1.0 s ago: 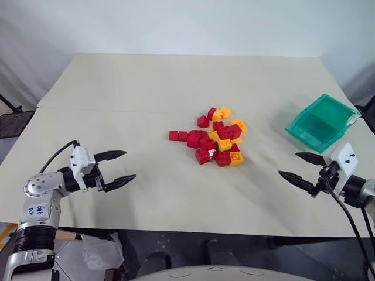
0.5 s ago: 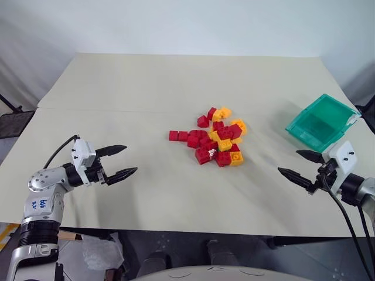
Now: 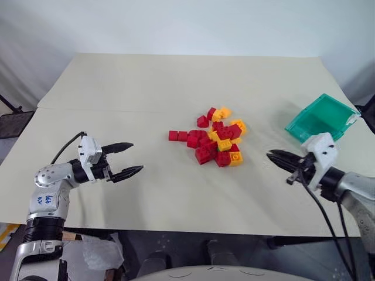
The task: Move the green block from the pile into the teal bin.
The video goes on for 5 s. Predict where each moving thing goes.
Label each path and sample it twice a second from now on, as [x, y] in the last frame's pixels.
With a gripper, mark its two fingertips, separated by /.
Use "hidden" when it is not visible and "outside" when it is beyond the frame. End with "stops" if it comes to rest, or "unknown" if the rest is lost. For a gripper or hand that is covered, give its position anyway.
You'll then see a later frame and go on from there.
red block: [234, 131] [234, 131] [239, 129] [270, 115] [265, 114] [267, 114] [271, 115] [271, 115] hidden [271, 115] [271, 115]
red block: [203, 156] [203, 156] [203, 156] [203, 156] [198, 156] [193, 165] stops
left gripper: [134, 145]/[144, 167] [141, 137]/[149, 162] [142, 138]/[151, 164] [142, 139]/[152, 164] [142, 138]/[152, 163] [141, 138]/[151, 162] [146, 137]/[154, 163] [145, 138]/[151, 164] [148, 137]/[154, 163] [147, 143]/[155, 169] [145, 144]/[153, 170]
right gripper: [269, 151]/[266, 155] [203, 148]/[202, 150] [200, 131]/[200, 134] [226, 128]/[225, 130] [203, 140]/[202, 143] [205, 136]/[204, 139] [260, 156]/[251, 177] [314, 162]/[301, 184] [260, 138]/[248, 158] [228, 131]/[217, 148] [226, 135]/[218, 152]

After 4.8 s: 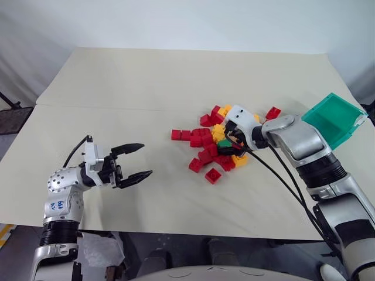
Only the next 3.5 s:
green block: [224, 146] [222, 146] [214, 146] [212, 146] [212, 146] [213, 142] [256, 109] [330, 105]
yellow block: [240, 160] [242, 163] [244, 169] stops
left gripper: [145, 145]/[153, 171] [145, 143]/[153, 169] [148, 139]/[157, 165] [148, 139]/[157, 165] [146, 140]/[156, 166] [145, 140]/[156, 166] [177, 127]/[186, 155] [222, 105]/[233, 132]
right gripper: [226, 132]/[217, 150] [227, 138]/[219, 153] [227, 143]/[223, 148] [224, 136]/[218, 152] [217, 136]/[211, 152] [213, 136]/[208, 148] [257, 103]/[248, 114] [330, 101]/[324, 112]

